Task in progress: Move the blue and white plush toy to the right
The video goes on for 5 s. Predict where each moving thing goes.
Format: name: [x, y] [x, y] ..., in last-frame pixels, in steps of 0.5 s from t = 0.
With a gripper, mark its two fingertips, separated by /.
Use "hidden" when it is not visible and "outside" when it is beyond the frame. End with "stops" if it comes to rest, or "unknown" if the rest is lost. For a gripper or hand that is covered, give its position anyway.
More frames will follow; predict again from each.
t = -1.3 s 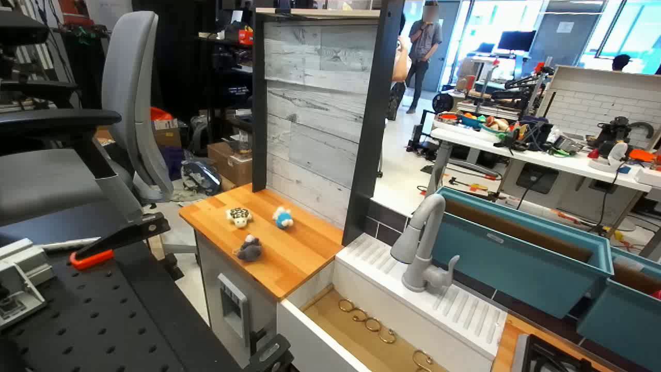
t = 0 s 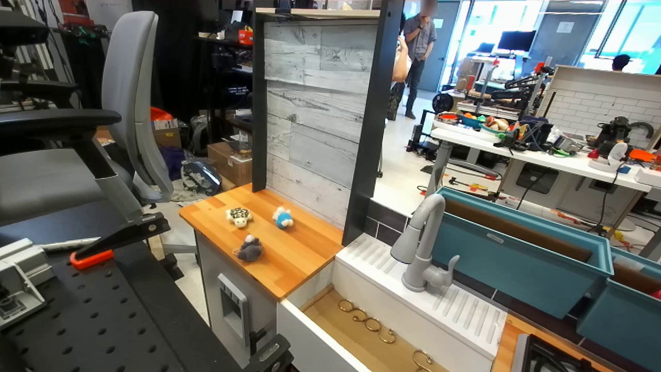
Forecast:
blue and white plush toy: [282, 218] [282, 218] [282, 218] [282, 218] [282, 218] [282, 218] [282, 218] [286, 214] [295, 212] [309, 219] [302, 235]
gripper: outside/[215, 20] [304, 124]/[247, 128] [306, 205]/[261, 196] [310, 217]/[271, 211] [309, 224]/[273, 221] [301, 230]/[266, 229] [297, 227]/[266, 229] [294, 225]/[281, 226] [298, 226]/[295, 226] [319, 231]/[316, 231] [314, 248]/[310, 249]

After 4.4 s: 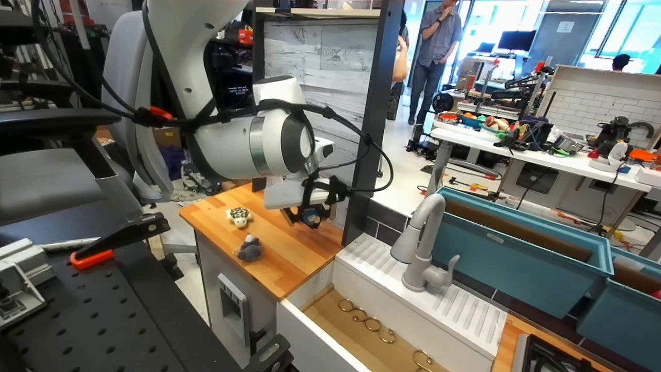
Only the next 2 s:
blue and white plush toy: [311, 216] [304, 232] [296, 246] [289, 250] [290, 257]
gripper: [316, 229]/[313, 230] [318, 243]/[314, 244] [304, 264]/[300, 264] [302, 261]/[281, 262] [310, 249]/[270, 251]

